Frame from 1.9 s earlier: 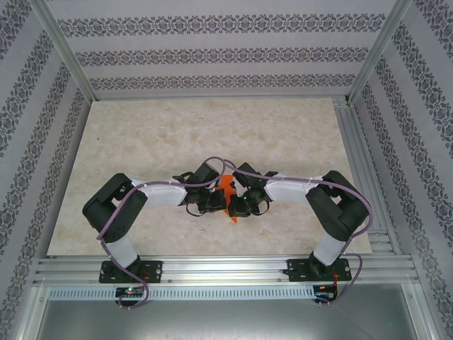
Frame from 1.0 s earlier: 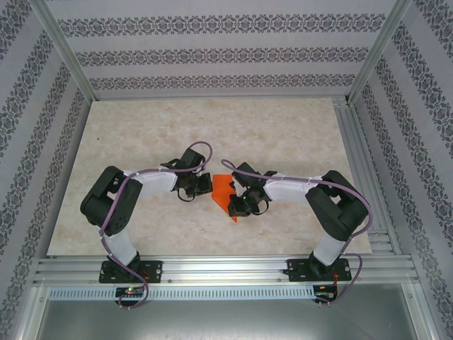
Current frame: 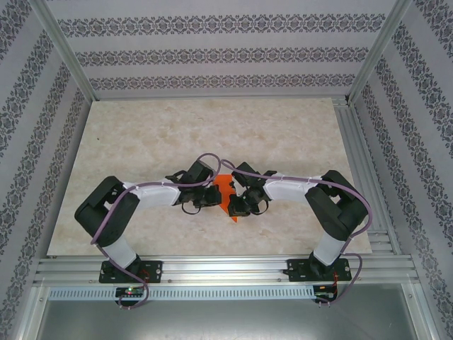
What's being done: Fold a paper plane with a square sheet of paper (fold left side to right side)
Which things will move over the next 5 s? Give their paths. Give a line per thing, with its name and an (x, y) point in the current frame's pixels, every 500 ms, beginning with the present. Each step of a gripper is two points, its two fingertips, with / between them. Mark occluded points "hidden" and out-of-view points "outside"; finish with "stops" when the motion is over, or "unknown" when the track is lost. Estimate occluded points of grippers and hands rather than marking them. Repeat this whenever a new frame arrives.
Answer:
robot's left gripper: (219, 202)/(220, 201) (218, 201)/(219, 201) (217, 199)/(218, 199) (209, 192)/(210, 192) (191, 182)/(197, 180) (193, 193)/(202, 188) (205, 196)/(215, 190) (213, 196)/(222, 191) (221, 191)/(224, 189) stops
robot's right gripper: (231, 217)/(232, 217) (231, 217)/(232, 217) (231, 216)/(232, 216) (230, 215)/(231, 215) (231, 210)/(235, 210) (224, 192)/(228, 193) (230, 197)/(233, 197) (233, 197)/(236, 197) (235, 196)/(240, 196) (235, 207)/(244, 203) (229, 217)/(238, 211)

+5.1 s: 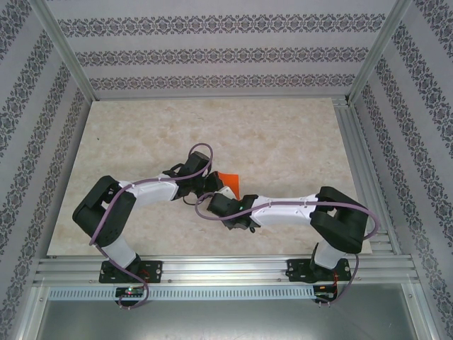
robot's left gripper: (222, 190)/(223, 189) (222, 190)/(222, 190) (221, 190)/(222, 190) (218, 188)/(223, 185) (208, 184)/(220, 178) (213, 191)/(223, 185) (215, 191)/(223, 186) (216, 191)/(224, 187) (215, 191)/(222, 187) (221, 186)/(223, 185) (221, 186)/(223, 185)
robot's right gripper: (229, 217)/(238, 211) (231, 217)/(237, 212) (232, 215)/(237, 213) (234, 214)/(236, 212) (234, 209)/(236, 208) (233, 211)/(238, 208) (235, 205)/(241, 202) (236, 205)/(243, 202) (236, 206)/(244, 203) (230, 208)/(239, 203) (230, 208)/(238, 204)

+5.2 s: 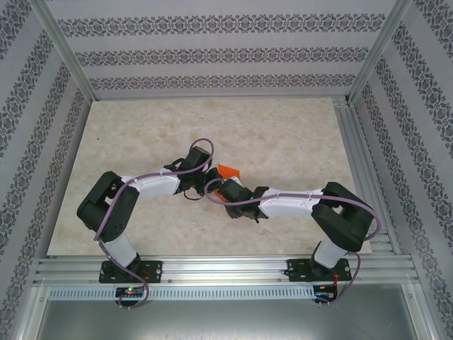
robot's left gripper: (221, 186)/(223, 185) (221, 185)/(223, 184) (210, 177)/(221, 171) (219, 189)/(223, 186) (225, 191)/(229, 189) stops
robot's right gripper: (231, 207)/(238, 204) (232, 205)/(236, 204) (235, 205)/(237, 204) (234, 204)/(237, 203) (234, 203)/(236, 203) (233, 204)/(235, 204) (234, 196)/(240, 195) (234, 203)/(241, 202) (231, 203)/(238, 201) (228, 201)/(234, 200) (227, 201)/(232, 200)

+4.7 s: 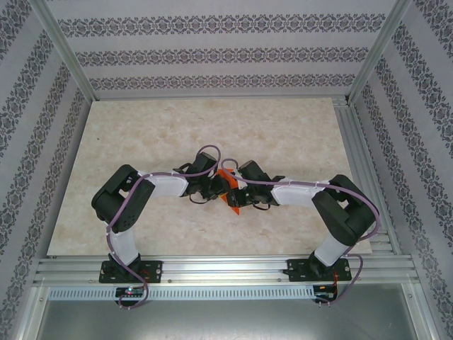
robot's right gripper: (228, 201)/(233, 200) (227, 201)/(232, 200) (229, 196)/(235, 195) (233, 187)/(240, 187) (231, 193)/(239, 193) (232, 182)/(239, 184) (229, 178)/(237, 182) stops

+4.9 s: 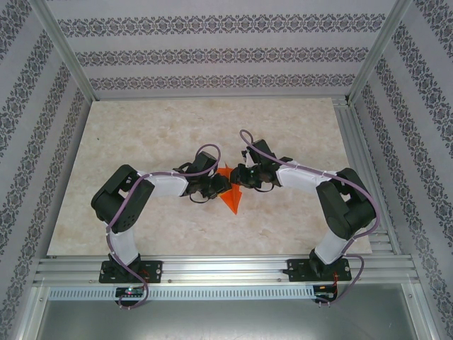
robot's left gripper: (224, 192)/(230, 189) (224, 192)/(230, 189) (224, 192)/(230, 189) (224, 192)/(230, 189) (224, 192)/(230, 189) (224, 192)/(231, 188) (224, 192)/(231, 188) (224, 192)/(231, 188) (218, 189)/(225, 185) (227, 186)/(231, 184) (230, 185)/(233, 183)
robot's right gripper: (230, 181)/(234, 183) (233, 193)/(241, 194) (232, 203)/(241, 202) (231, 203)/(236, 202) (232, 202)/(233, 202) stops

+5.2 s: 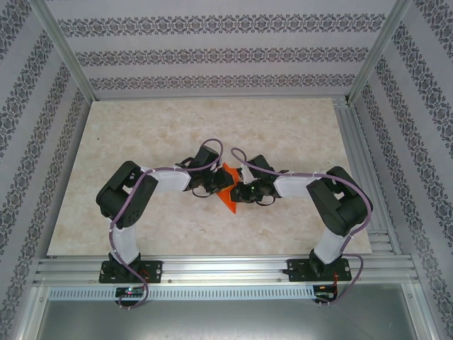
robot's left gripper: (229, 186)/(232, 184) (229, 187)/(232, 186) (229, 187)/(232, 186) (228, 188)/(231, 186) (228, 188)/(231, 186) (228, 188)/(232, 186) (230, 186)/(234, 183) (233, 201)/(237, 199) (234, 202)/(238, 200) stops
robot's right gripper: (230, 199)/(233, 200) (229, 198)/(234, 199) (237, 184)/(243, 186) (236, 186)/(240, 188) (235, 186)/(239, 188) (236, 186)/(237, 186) stops

